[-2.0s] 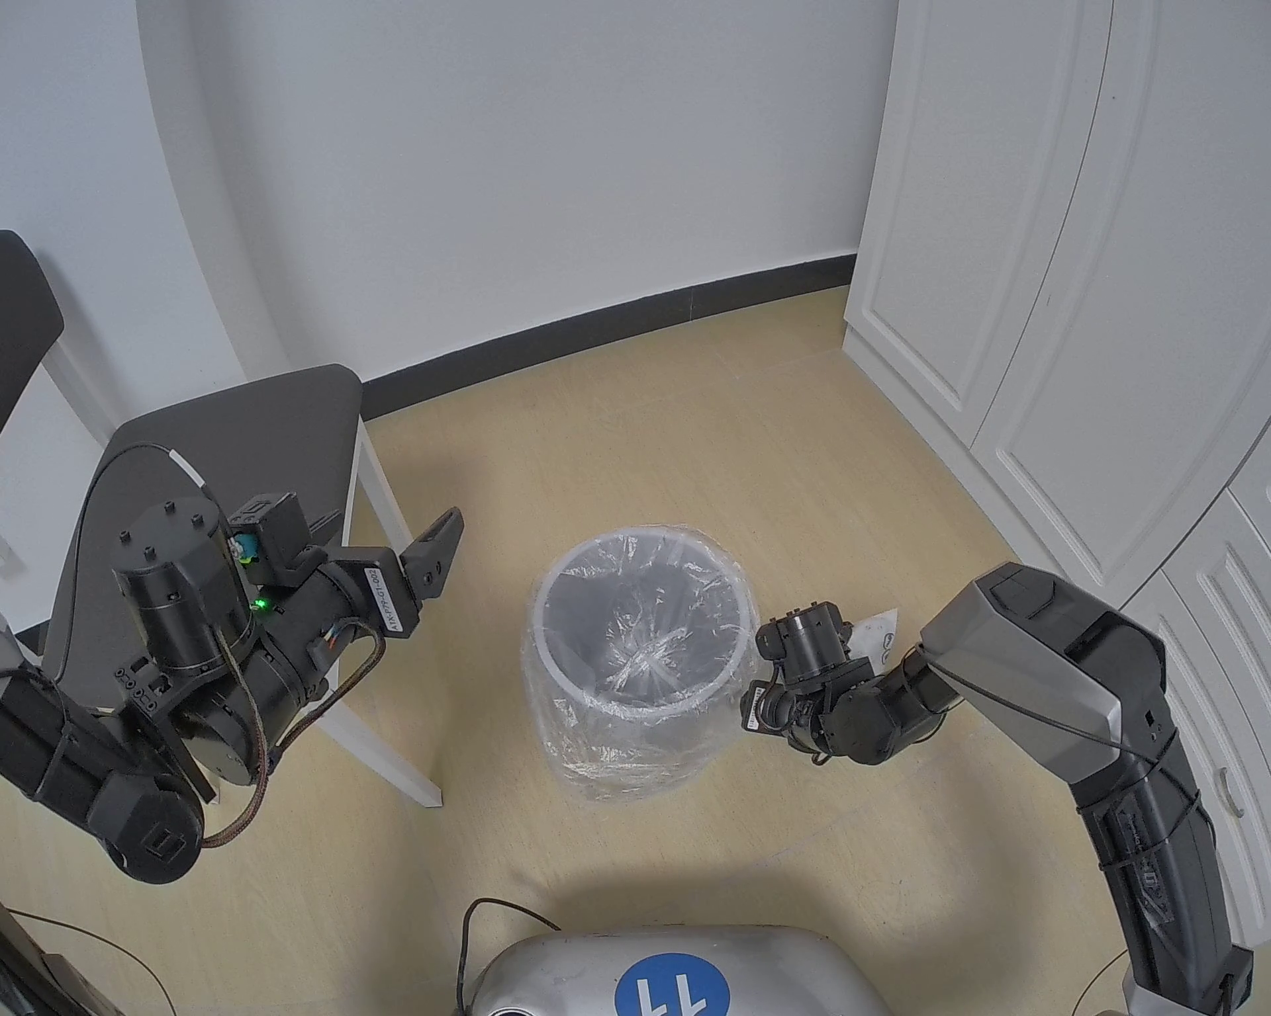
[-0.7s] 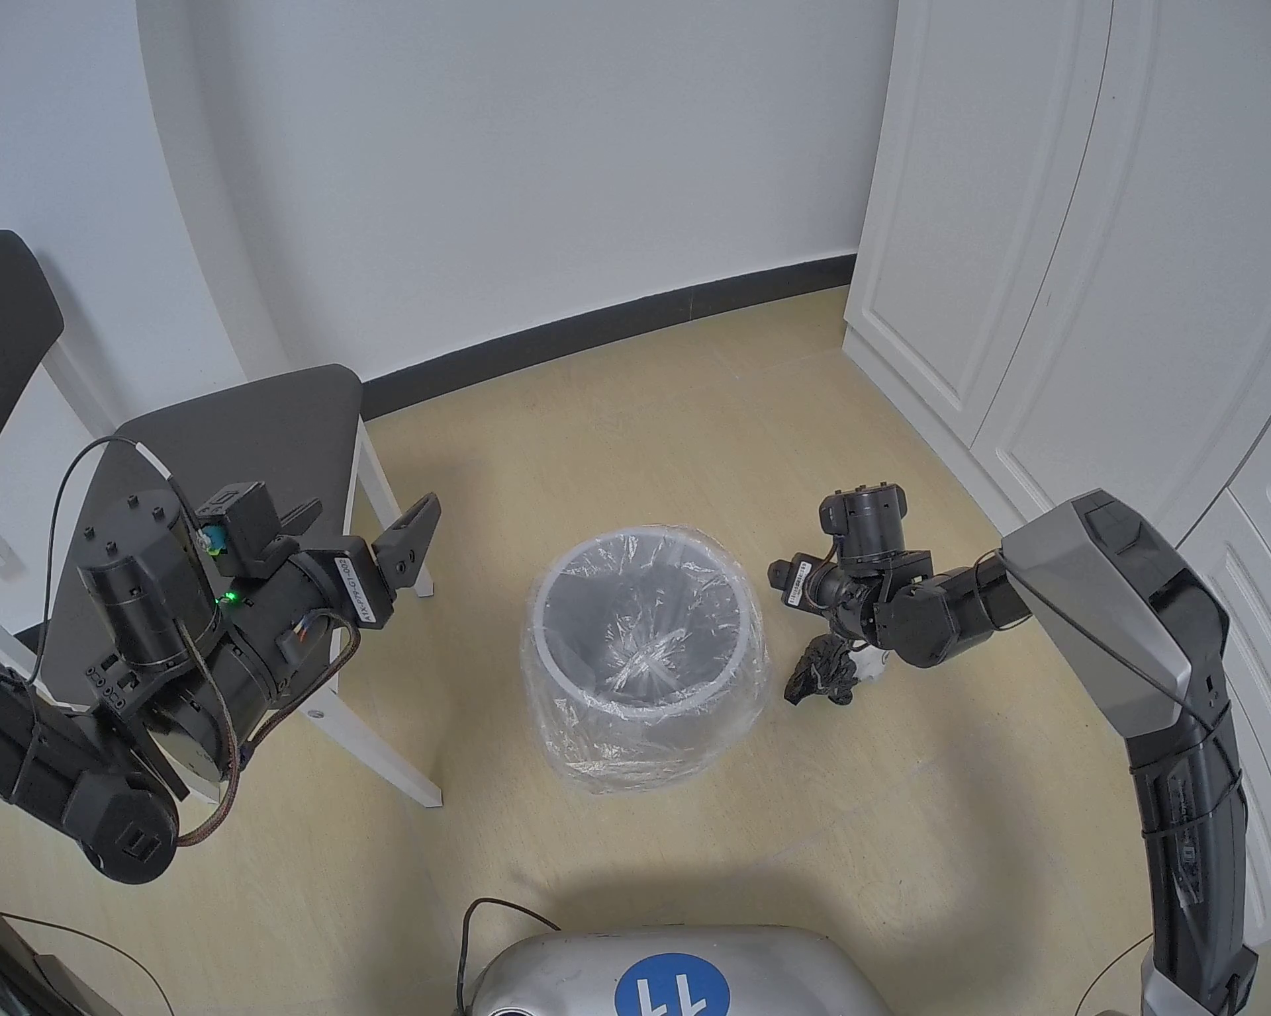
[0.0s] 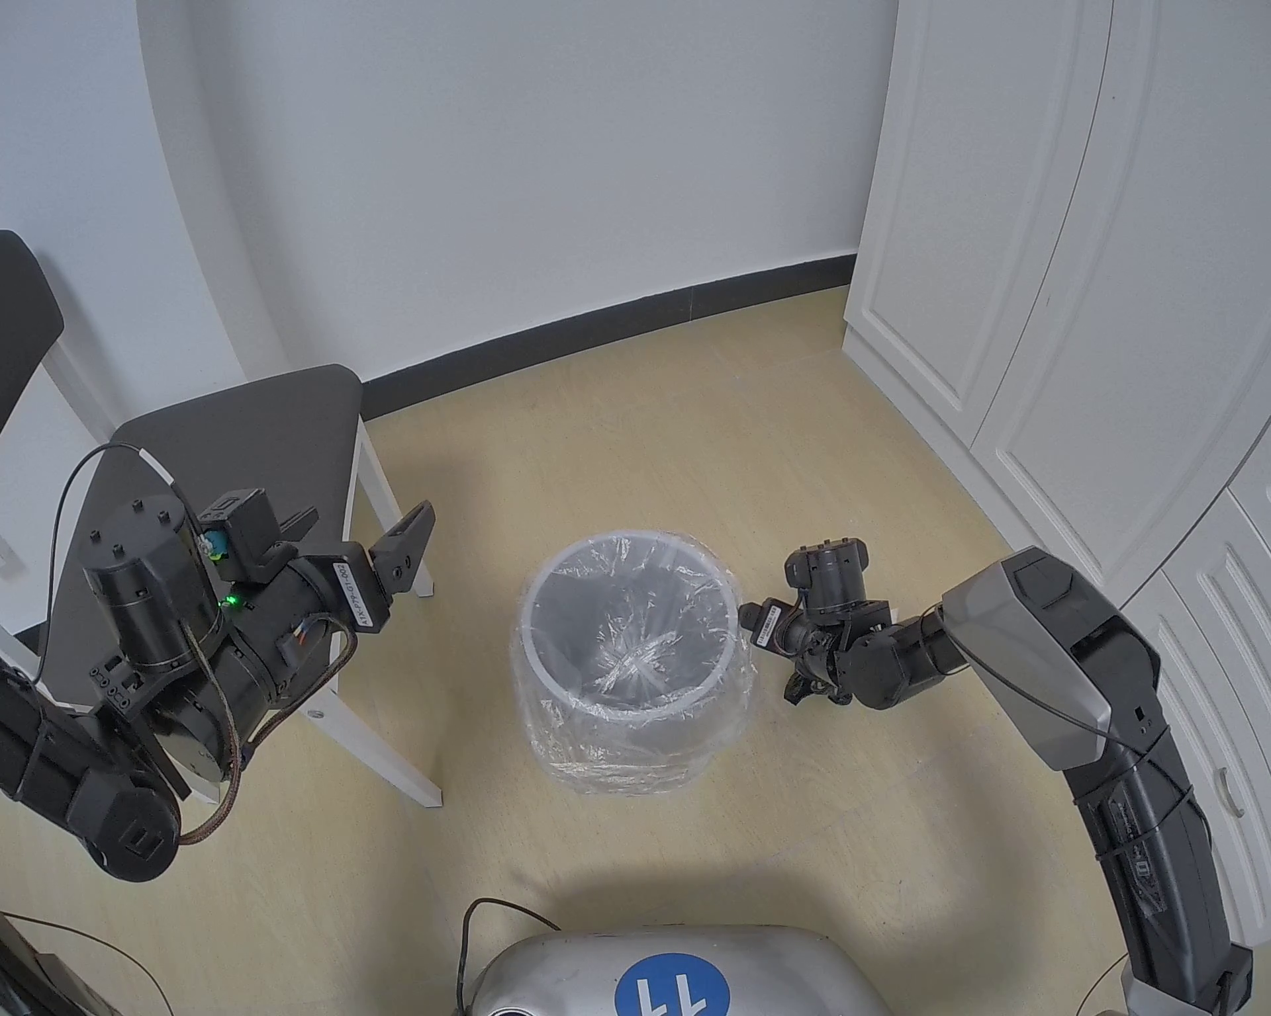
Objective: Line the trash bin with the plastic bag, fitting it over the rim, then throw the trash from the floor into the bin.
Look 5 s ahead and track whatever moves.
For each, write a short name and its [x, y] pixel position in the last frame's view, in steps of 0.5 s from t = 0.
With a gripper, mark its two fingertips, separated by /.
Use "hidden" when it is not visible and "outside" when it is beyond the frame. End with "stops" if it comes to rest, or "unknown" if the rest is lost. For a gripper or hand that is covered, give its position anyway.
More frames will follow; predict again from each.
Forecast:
robot's left gripper: [314, 515]/[424, 509] [319, 534]/[428, 530] [334, 566]/[443, 568] [385, 653]/[499, 678] [464, 771]/[573, 820] [494, 764]/[583, 820] [495, 702]/[575, 745] [477, 655]/[551, 692] [458, 617]/[528, 650] [454, 644]/[523, 674] [443, 651]/[509, 689]
robot's right gripper: [745, 613]/[816, 640] [761, 647]/[829, 670] [782, 662]/[850, 683] [795, 639]/[859, 669] [818, 637]/[877, 670] [824, 624]/[879, 660] stops

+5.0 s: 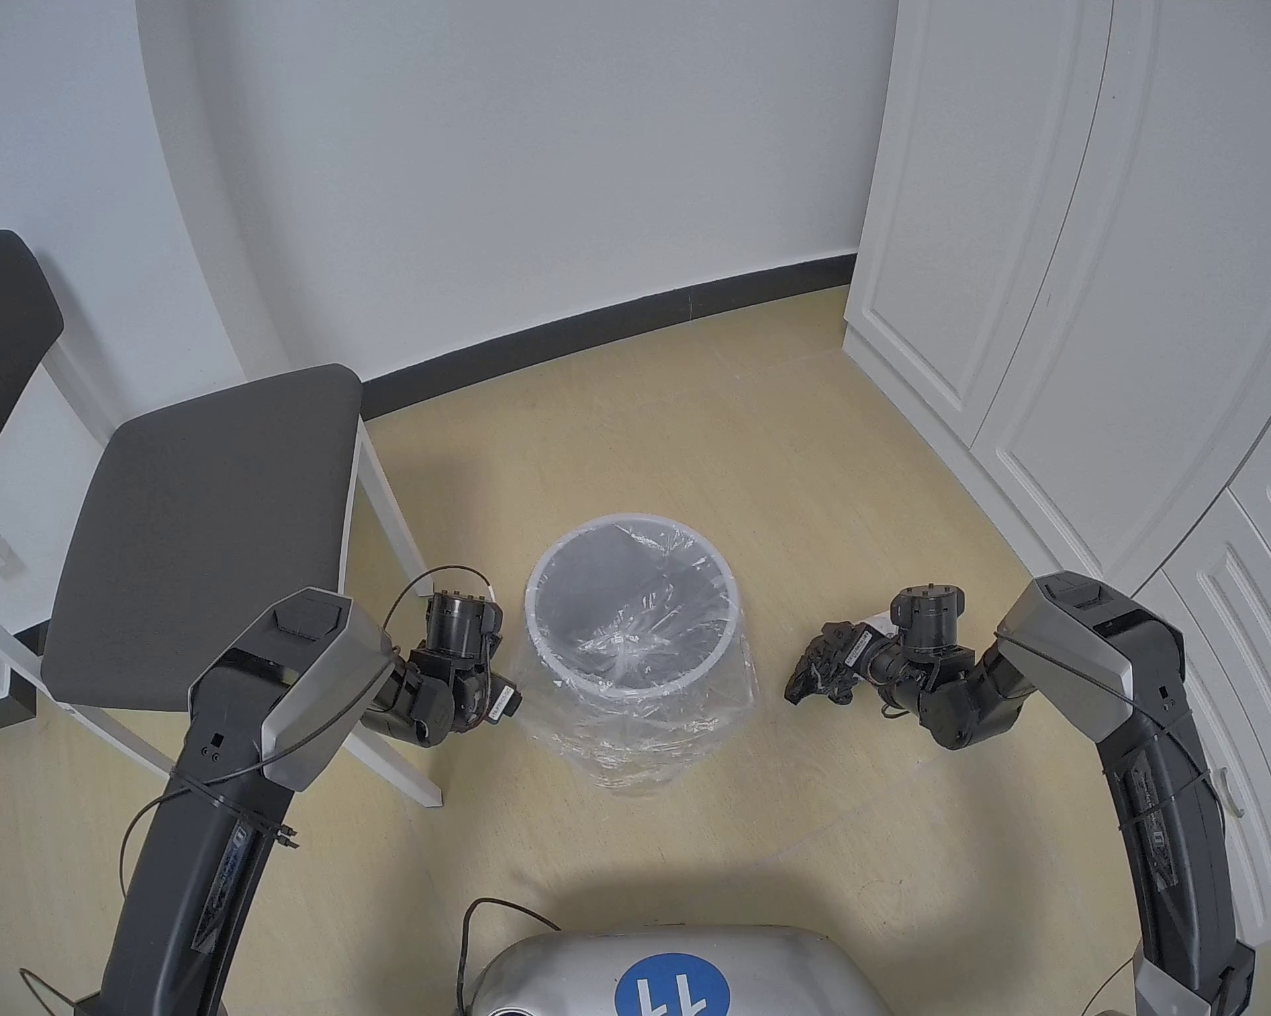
gray trash bin: [633, 631] [633, 631] [633, 631] [633, 631] [633, 631] [633, 628] [632, 613] [632, 605] [632, 607] [632, 615] [633, 631]
clear plastic bag: [635, 653] [632, 647] [630, 647] [630, 647] [630, 647] [629, 644] [628, 631] [628, 621] [628, 623] [628, 633] [630, 647]
robot's left gripper: [443, 651]/[509, 689] [435, 648]/[502, 688] [415, 644]/[486, 692] [426, 600]/[504, 662] [438, 545]/[543, 610] [374, 513]/[503, 556] [313, 501]/[432, 532] [308, 499]/[426, 528] [306, 494]/[423, 522] [318, 486]/[435, 514] [326, 496]/[443, 525]
robot's right gripper: [828, 629]/[882, 665] [828, 629]/[882, 665] [829, 630]/[884, 666] [830, 632]/[886, 667] [846, 629]/[907, 658] [889, 645]/[959, 648] [876, 626]/[946, 632] [851, 584]/[910, 622] [828, 605]/[883, 643] [819, 623]/[875, 659] [808, 644]/[867, 674]

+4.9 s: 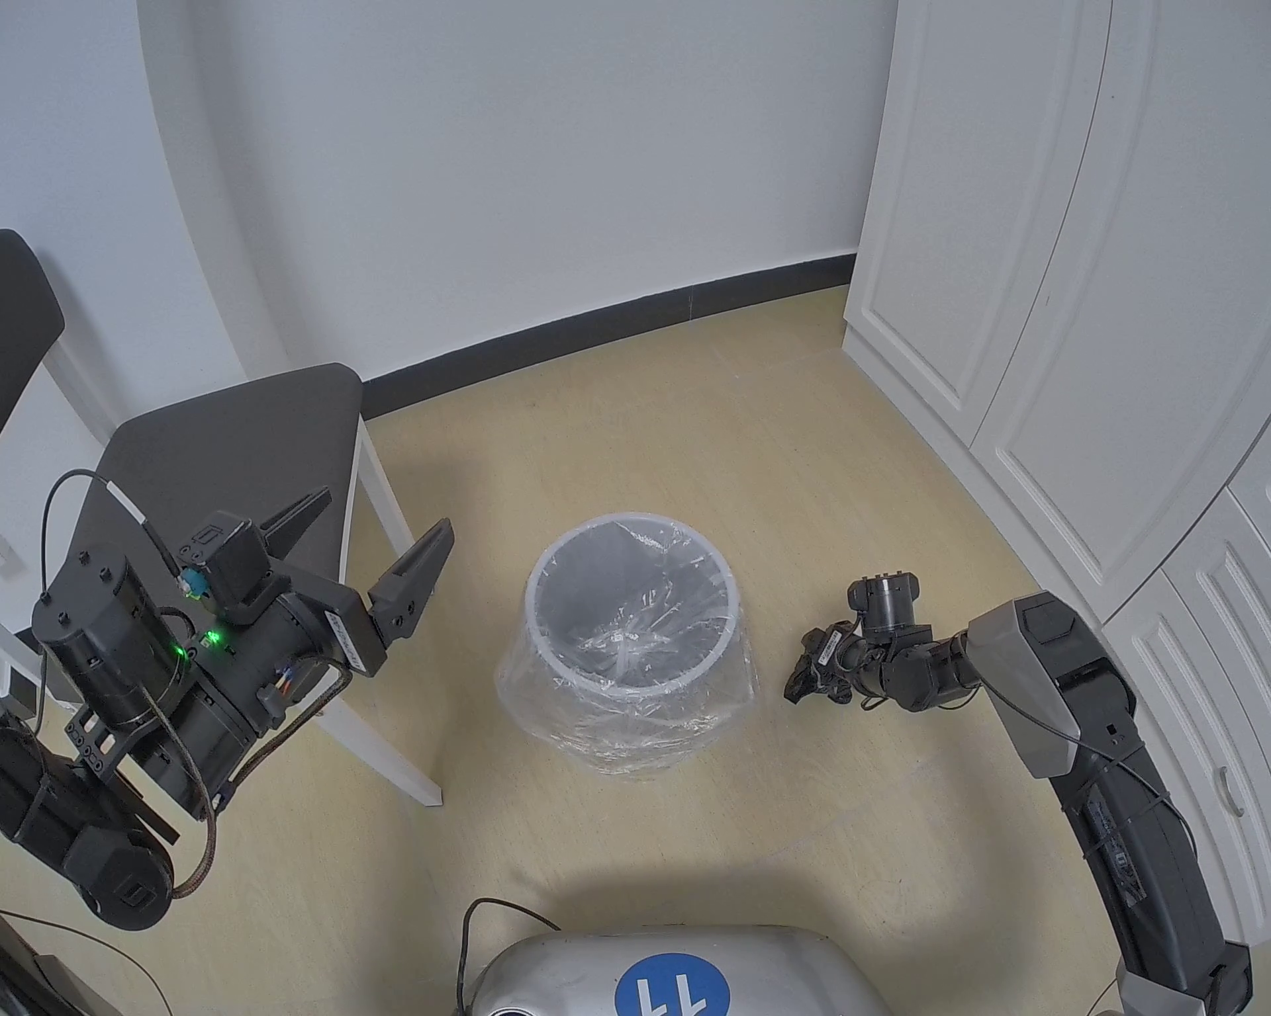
gray trash bin: [633, 631] [633, 631] [633, 631] [633, 631] [633, 631] [633, 631] [633, 631] [633, 631] [633, 634] [633, 649] [633, 667]
clear plastic bag: [630, 647] [630, 647] [630, 647] [630, 647] [630, 647] [630, 647] [630, 647] [630, 647] [630, 650] [630, 664] [630, 681]
crumpled black plastic: [822, 665] [822, 665] [822, 669] [826, 666] [830, 615] [833, 532] [833, 494] [731, 469] [692, 434] [657, 463] [618, 509]
white printed wrapper: hidden hidden hidden [864, 667] [867, 630] [873, 568] [872, 540] [783, 536] [742, 509] [706, 535] [667, 575]
robot's left gripper: [325, 497]/[442, 526] [332, 507]/[448, 538] [334, 512]/[450, 543] [334, 525]/[451, 564] [335, 527]/[455, 579] [301, 501]/[424, 556] [279, 498]/[402, 552] [246, 473]/[369, 530] [223, 470]/[346, 533] [237, 494]/[359, 561] [242, 496]/[363, 563]
robot's right gripper: [809, 640]/[867, 671] [802, 658]/[862, 686] [826, 673]/[839, 679] [833, 665]/[836, 666] [867, 606]/[871, 607] [881, 496]/[886, 495] [876, 451]/[882, 450] [779, 429]/[785, 429] [753, 373]/[758, 376] [720, 437]/[725, 440] [670, 463]/[674, 466]

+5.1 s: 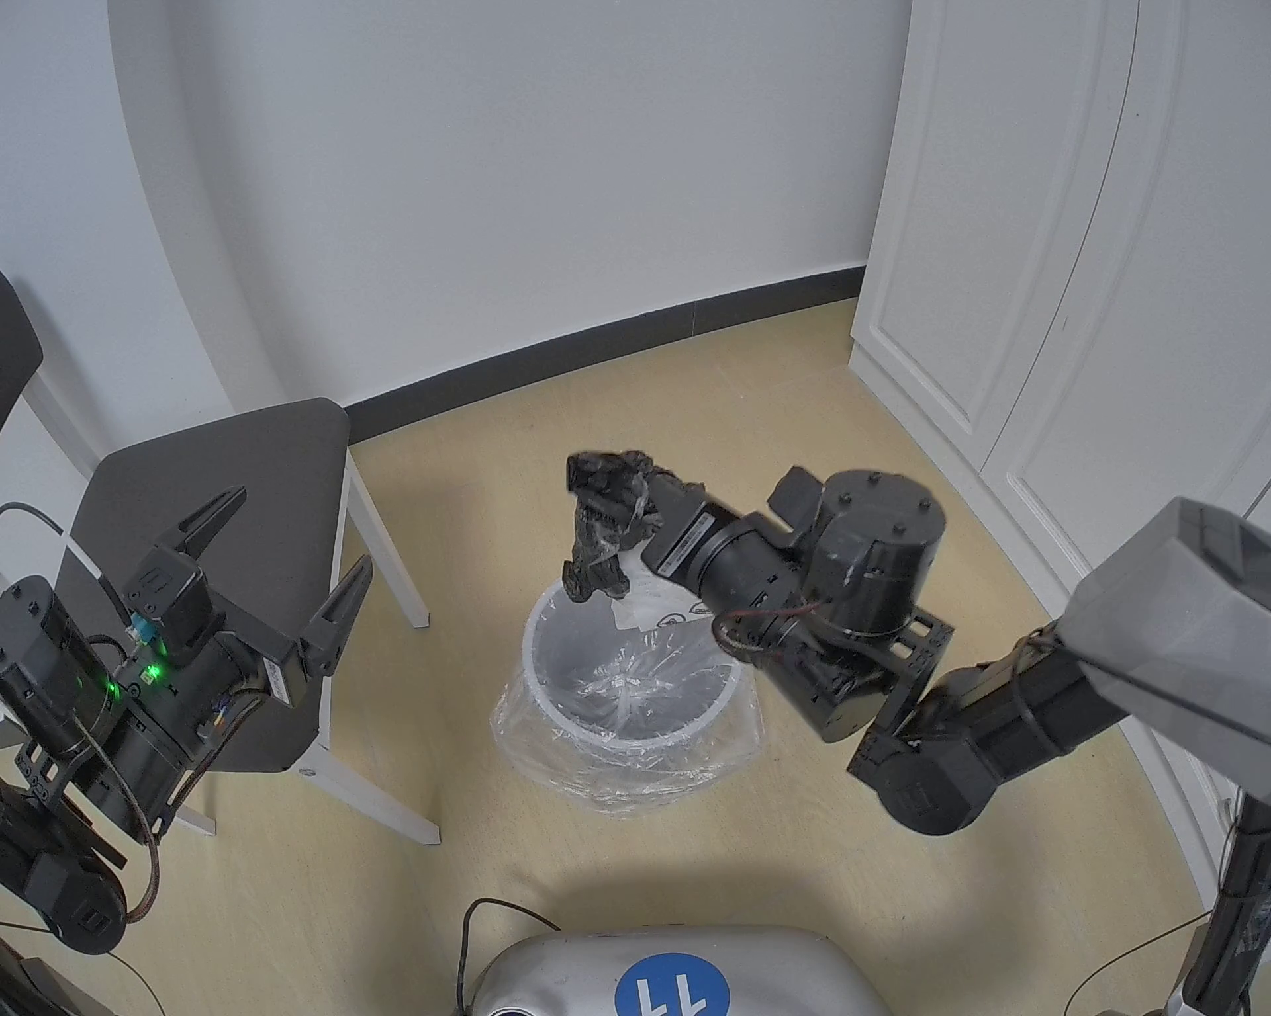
crumpled black plastic: [610, 518] [582, 591] [602, 637] [592, 621] [581, 626] [594, 638] [607, 647] [621, 652] [586, 622] stops
white printed wrapper: [659, 583] [620, 653] [639, 679] [630, 669] [620, 671] [632, 681] [642, 686] [648, 683] [640, 671] stops
robot's left gripper: [241, 495]/[362, 561] [238, 485]/[358, 548] [238, 488]/[358, 550] [239, 492]/[359, 554] [240, 492]/[359, 555] [240, 491]/[359, 550] [234, 488]/[353, 545] [228, 486]/[347, 540] [225, 484]/[343, 537] [224, 484]/[343, 537] [224, 475]/[341, 524]
robot's right gripper: [654, 486]/[659, 488] [622, 567]/[625, 569] [623, 615]/[627, 617] [607, 588]/[611, 590] [599, 606]/[603, 608] [614, 620]/[618, 621] [638, 632]/[641, 633] [648, 638]/[652, 640] [617, 617]/[689, 647] [624, 599]/[698, 628] [653, 585]/[747, 585]

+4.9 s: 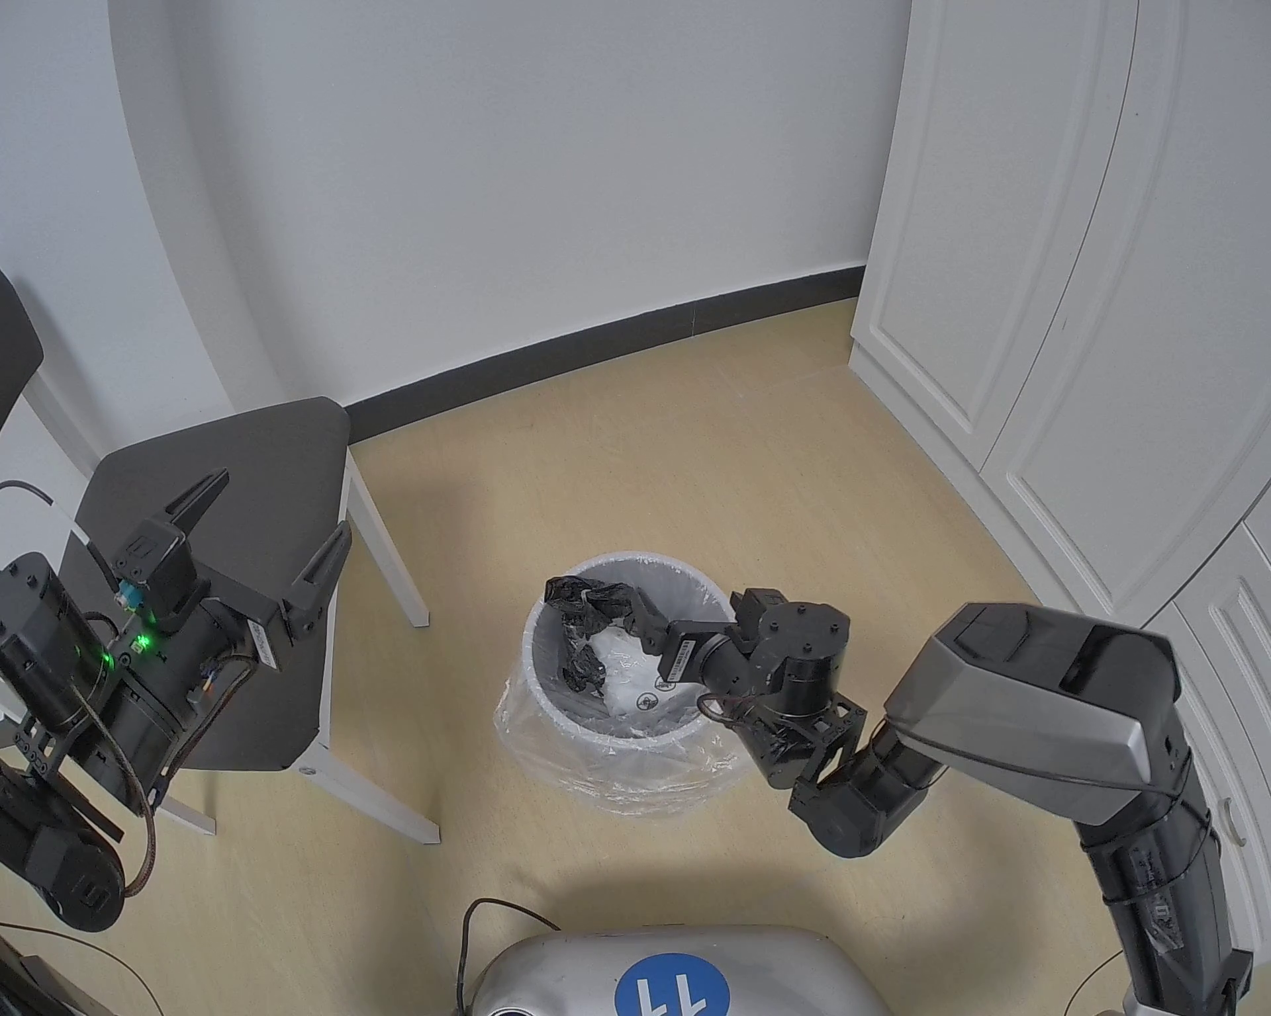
robot's left gripper: [224, 478]/[342, 528] [179, 420]/[290, 443] [134, 343]/[244, 347] [76, 349]/[172, 328] [23, 406]/[111, 387] outside/[35, 491] outside outside outside outside outside/[81, 833]
robot's right gripper: [641, 592]/[732, 596] [739, 573]/[835, 568] [904, 489]/[1005, 496] [1073, 459]/[1155, 492] [1207, 532]/[1260, 576] outside outside outside outside [1208, 840]/outside [1212, 835]/outside

